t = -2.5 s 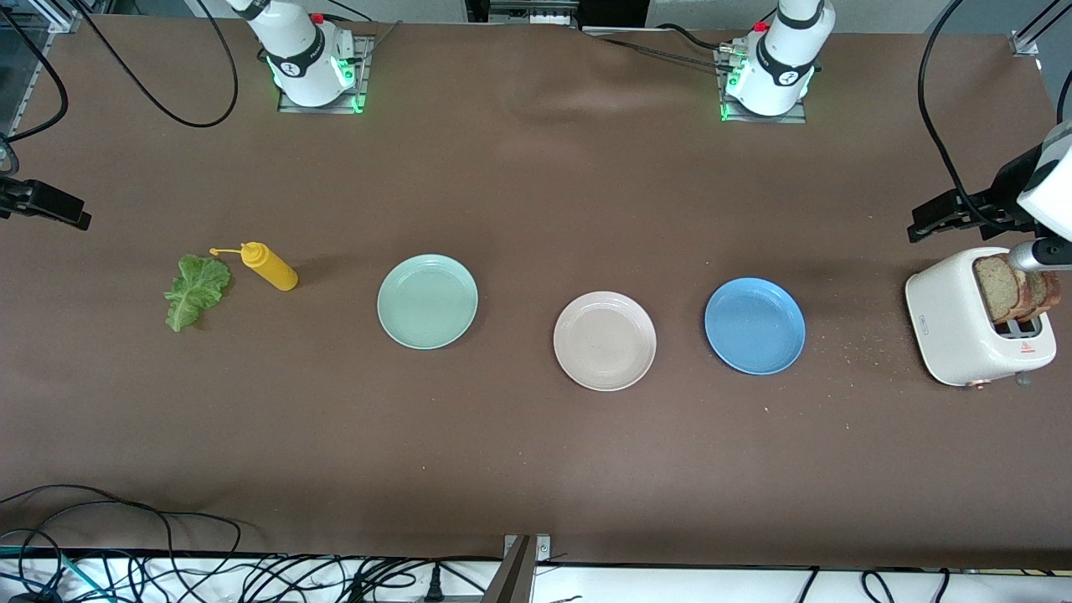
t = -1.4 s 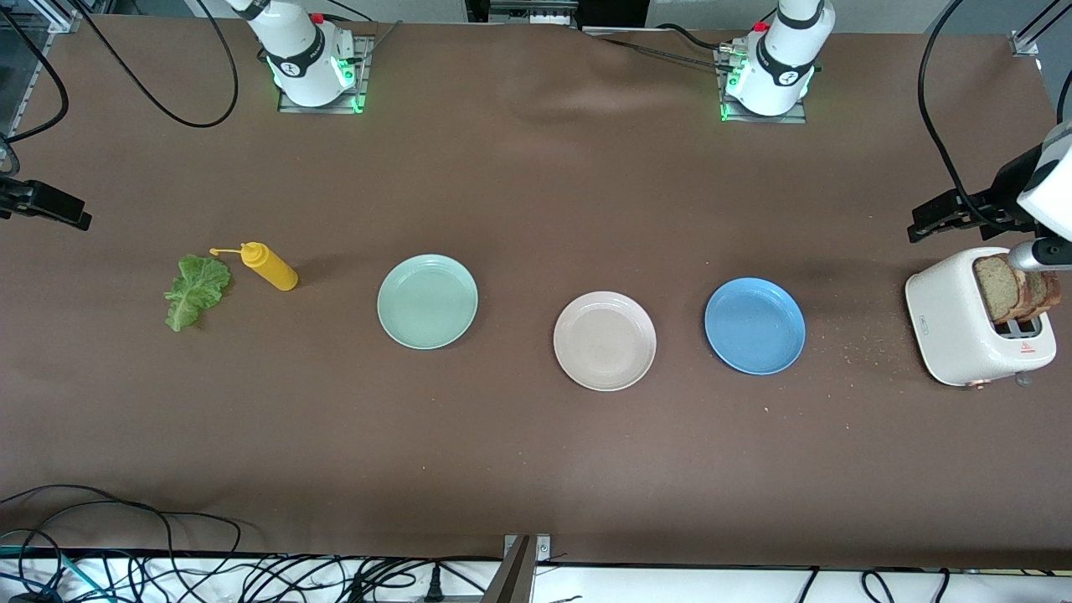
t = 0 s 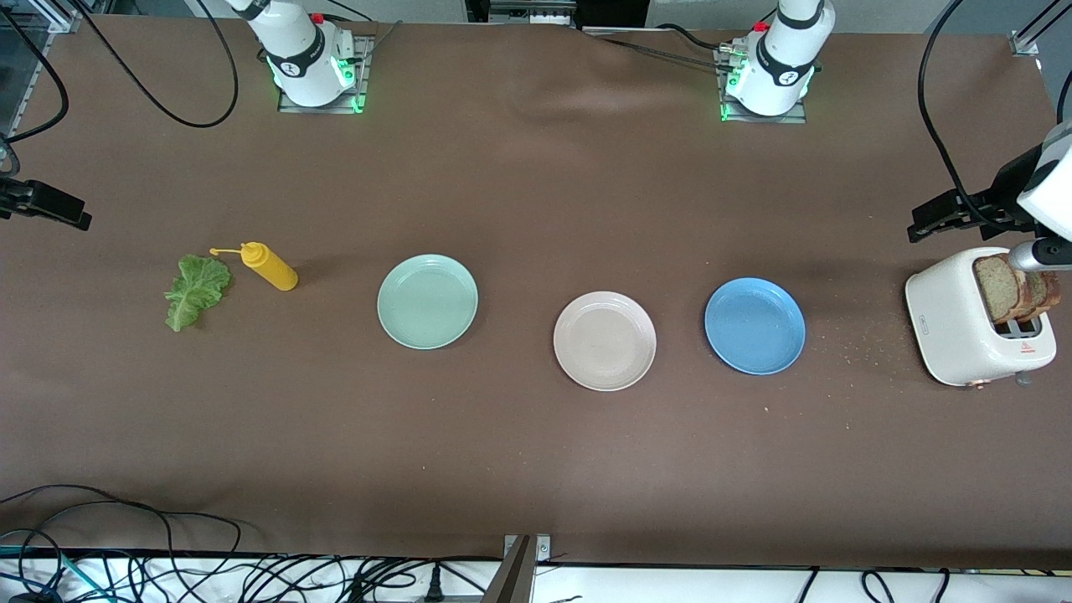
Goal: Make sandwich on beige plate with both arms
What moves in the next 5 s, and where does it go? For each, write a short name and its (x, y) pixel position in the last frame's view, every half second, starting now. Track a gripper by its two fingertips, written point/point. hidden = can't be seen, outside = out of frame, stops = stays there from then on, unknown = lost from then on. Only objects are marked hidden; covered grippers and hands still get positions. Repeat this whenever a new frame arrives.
robot's left gripper: (912, 235)/(979, 233) (912, 235)/(979, 233) (912, 235)/(979, 233) (912, 235)/(979, 233) (912, 235)/(979, 233) (913, 235)/(979, 233) (913, 235)/(979, 233) (913, 235)/(979, 233) (926, 252)/(990, 245) (941, 276)/(998, 263) (974, 290)/(1032, 273)

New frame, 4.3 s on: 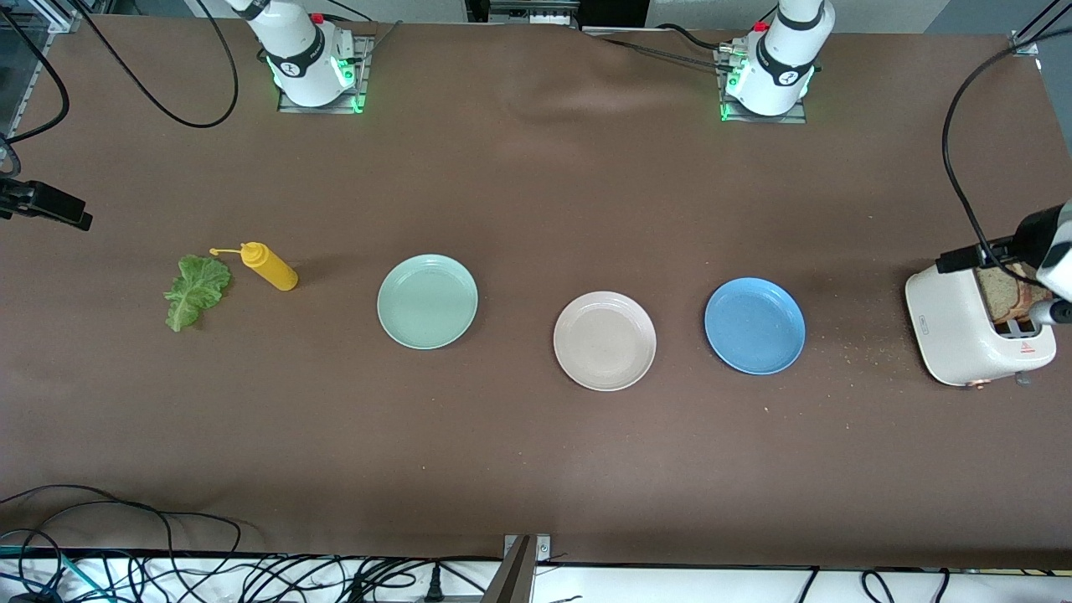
slice of brown bread: (997, 290) (997, 290) (997, 290) (997, 290) (997, 290) (997, 290) (997, 290) (997, 290) (1005, 292) (1000, 297) (924, 314)
robot's left gripper: (940, 265)/(1002, 255) (968, 285)/(1025, 269) (989, 293)/(1045, 274) (1021, 298)/outside (1011, 303)/(1066, 287) (997, 304)/(1048, 289) (978, 299)/(1027, 285) (989, 289)/(1018, 281) (1004, 287)/(1012, 285) (1056, 276)/(1063, 275) (947, 303)/(951, 303)

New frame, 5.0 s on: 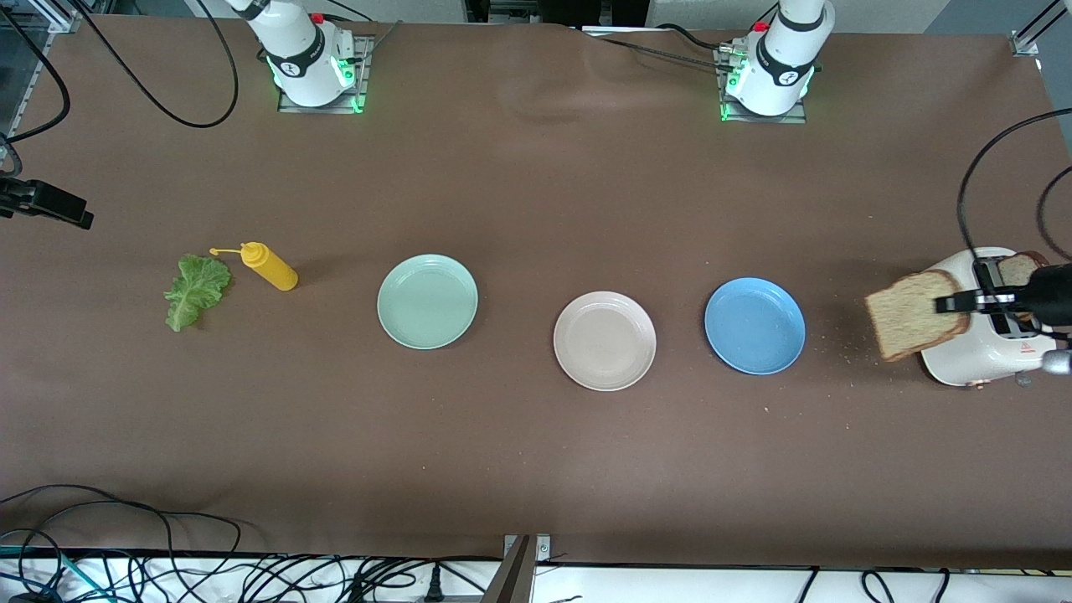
slice of brown bread: (918, 315) (756, 328) (656, 340) (638, 338) (621, 337) (603, 335) (609, 339) stops
robot's left gripper: (942, 304)/(946, 304) (774, 323)/(777, 324) (677, 335)/(679, 336) (641, 339)/(644, 339) (625, 335)/(628, 336) (617, 331)/(620, 331) (623, 328)/(642, 334) (650, 343)/(685, 346) (751, 344)/(794, 348) (842, 339)/(893, 339) (873, 332)/(929, 331)

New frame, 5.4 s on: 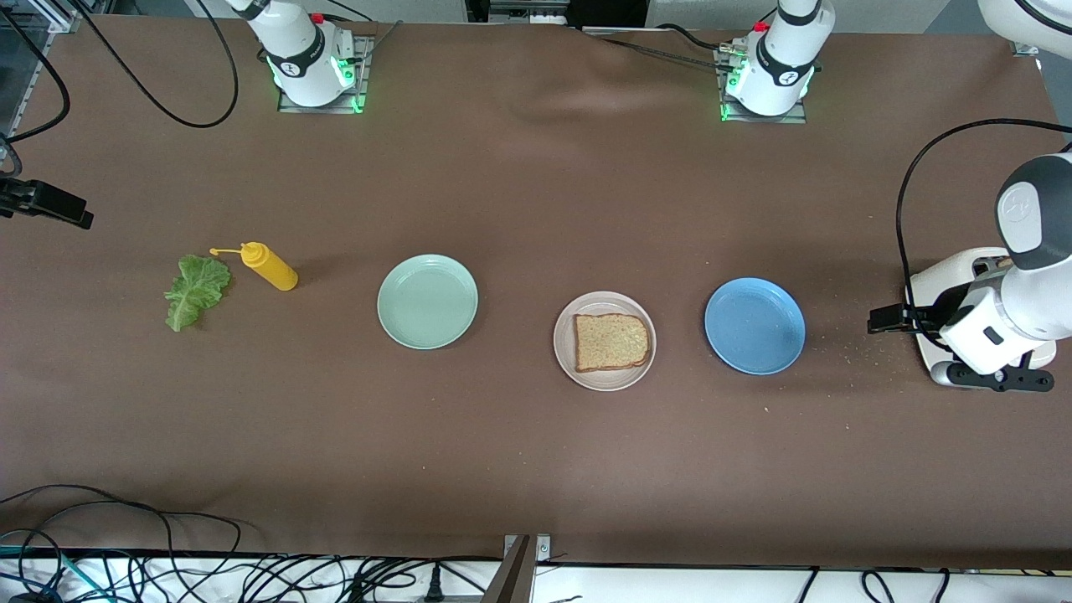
green lettuce leaf: (196, 290) (196, 290) (196, 290) (196, 290) (196, 290) (196, 290) (195, 289) (189, 286) (171, 290) (143, 292) (220, 288)
robot's left gripper: (872, 327)/(928, 332) (909, 331)/(973, 338) (934, 315)/(1001, 322) (944, 303)/(1012, 311) (922, 290)/(987, 299) (917, 288)/(980, 297) (913, 288)/(976, 297) (897, 281)/(960, 291) (901, 281)/(965, 292) stops
robot's right gripper: (16, 211)/(87, 222) (24, 211)/(94, 221) (57, 226)/(124, 233) (86, 264)/(142, 273) (135, 286)/(183, 292) (155, 287)/(200, 287) (162, 283)/(206, 278) (177, 283)/(198, 280) (181, 285)/(185, 285) (135, 290)/(139, 290) (206, 280)/(210, 279)

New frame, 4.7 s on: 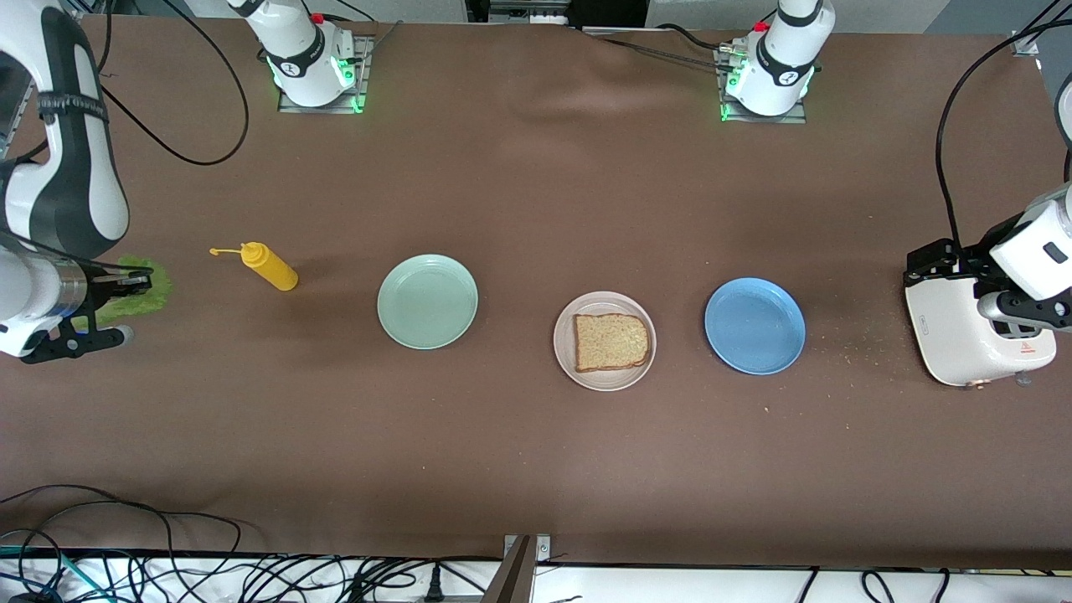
green lettuce leaf: (129, 291) (288, 285) (452, 283) (523, 298) (584, 311) (605, 317) (612, 325) (610, 338) (611, 347) stops
robot's right gripper: (137, 288)/(141, 287) (281, 272)/(284, 273) (446, 285)/(449, 287) (558, 300)/(559, 303) (584, 309)/(586, 312) (610, 318)/(612, 321) (622, 325)/(624, 327) (619, 331)/(625, 338) (599, 325)/(621, 353) (559, 327)/(583, 363) (475, 297)/(506, 337)

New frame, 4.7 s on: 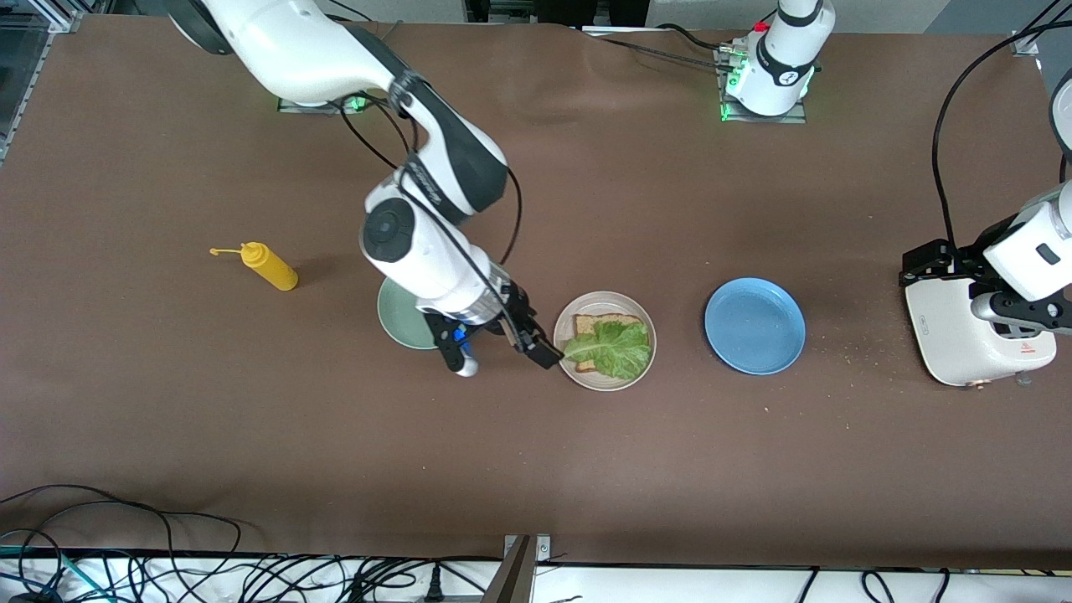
robot's right gripper: (532, 319)/(557, 358) (421, 279)/(459, 317) (268, 254)/(323, 275) (153, 263)/(214, 267) (140, 288)/(198, 284) (134, 282)/(187, 270) (134, 275)/(183, 256) (171, 273)/(204, 238) (179, 271)/(203, 232) (197, 271)/(216, 232) (226, 274)/(241, 234)

